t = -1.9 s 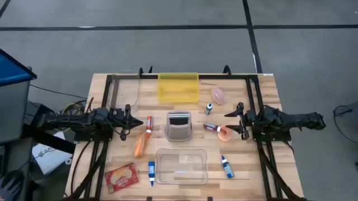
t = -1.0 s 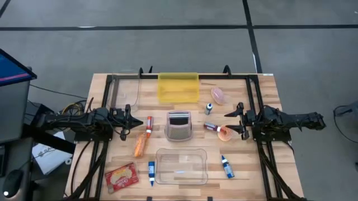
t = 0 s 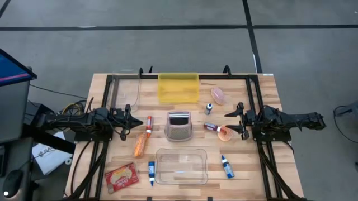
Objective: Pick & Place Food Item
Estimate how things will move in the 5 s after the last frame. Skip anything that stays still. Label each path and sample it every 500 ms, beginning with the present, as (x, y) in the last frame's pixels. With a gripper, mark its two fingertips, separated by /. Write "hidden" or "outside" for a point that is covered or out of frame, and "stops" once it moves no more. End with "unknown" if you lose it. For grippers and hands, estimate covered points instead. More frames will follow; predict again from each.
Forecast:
robot's left gripper: (143, 123)/(143, 123) (143, 123)/(143, 123) (143, 123)/(143, 123) (143, 123)/(143, 123) (143, 118)/(143, 119) (143, 115)/(143, 115) (134, 106)/(134, 106) (131, 102)/(131, 102) (144, 95)/(144, 95) (145, 98)/(146, 100) (146, 104)/(147, 107)
robot's right gripper: (225, 125)/(224, 116) (225, 122)/(225, 112) (225, 118)/(226, 108) (230, 123)/(226, 117) (247, 146)/(238, 139) (245, 149)/(237, 141) (236, 149)/(229, 139) (229, 132)/(230, 123) (230, 126)/(234, 119) (229, 124)/(233, 118) (223, 126)/(226, 119)

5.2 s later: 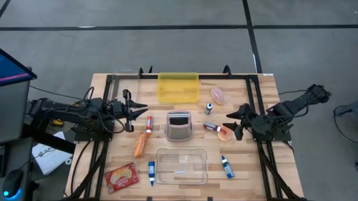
robot's left gripper: (148, 106)/(148, 108) (151, 110)/(151, 113) (152, 110)/(152, 116) (153, 109)/(153, 119) (153, 109)/(153, 120) (153, 109)/(153, 120) (153, 109)/(153, 119) (153, 109)/(153, 119) (153, 109)/(153, 119) (153, 109)/(153, 119) (148, 105)/(149, 116)
robot's right gripper: (223, 124)/(226, 116) (222, 125)/(225, 117) (221, 135)/(224, 126) (219, 135)/(221, 126) (218, 133)/(221, 125) (217, 133)/(220, 125) (217, 133)/(220, 125) (217, 132)/(219, 125) (218, 129)/(219, 126) (222, 129)/(222, 125) (219, 149)/(218, 145)

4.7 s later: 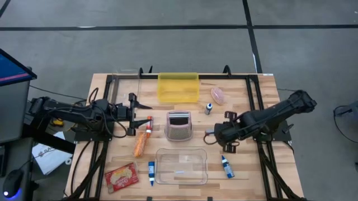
red food coloring bottle: (213, 133) hidden hidden hidden hidden hidden hidden hidden hidden hidden (196, 159)
robot's left gripper: (152, 108)/(152, 119) (148, 106)/(148, 117) (149, 111)/(148, 122) (149, 113)/(148, 124) stops
robot's right gripper: (222, 137)/(222, 133) (207, 157)/(206, 153) (203, 165)/(203, 161) (202, 169)/(202, 165) (197, 161)/(196, 157) (198, 161)/(198, 157) (199, 154)/(199, 151) (202, 159)/(201, 154) (201, 158)/(201, 152) (198, 162)/(198, 156) (208, 169)/(211, 164)

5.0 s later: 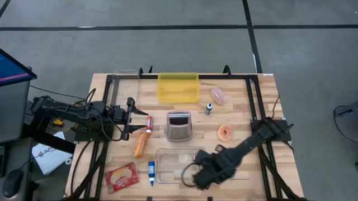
blue food coloring bottle: (228, 168) (228, 168) (228, 168) (228, 168) hidden (225, 157) (222, 156) (218, 156) (215, 154) (213, 150) (211, 144)
robot's left gripper: (149, 115)/(147, 126) (147, 126)/(143, 137) (146, 130)/(141, 141) stops
robot's right gripper: (208, 169)/(211, 164) (222, 163)/(230, 158) (221, 166)/(229, 161) (221, 163)/(228, 159) (222, 161)/(226, 159) (221, 154)/(224, 152) (215, 153)/(218, 151) (210, 150)/(213, 147) (212, 154)/(215, 151) (209, 147)/(212, 144) (208, 140)/(210, 138)

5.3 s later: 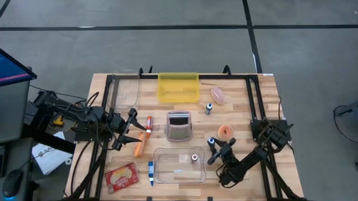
robot's right gripper: (209, 141)/(212, 138) (211, 144)/(216, 139) (211, 143)/(217, 139) (218, 141)/(223, 134) (219, 120)/(221, 112) (212, 138)/(213, 130) (217, 154)/(218, 144) (218, 158)/(221, 147) (218, 147)/(222, 138) (216, 142)/(220, 134) (216, 148)/(219, 139)

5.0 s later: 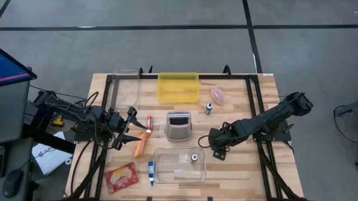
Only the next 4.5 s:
blue food coloring bottle: hidden hidden hidden hidden (205, 151) (197, 160) hidden hidden hidden hidden
robot's right gripper: (216, 148)/(219, 139) (215, 147)/(218, 139) (214, 143)/(215, 140) (212, 139)/(213, 135) (206, 158)/(207, 153) (196, 169)/(197, 164) (195, 173)/(197, 169) (194, 174)/(196, 170) (194, 175)/(195, 171) (194, 177)/(195, 173)

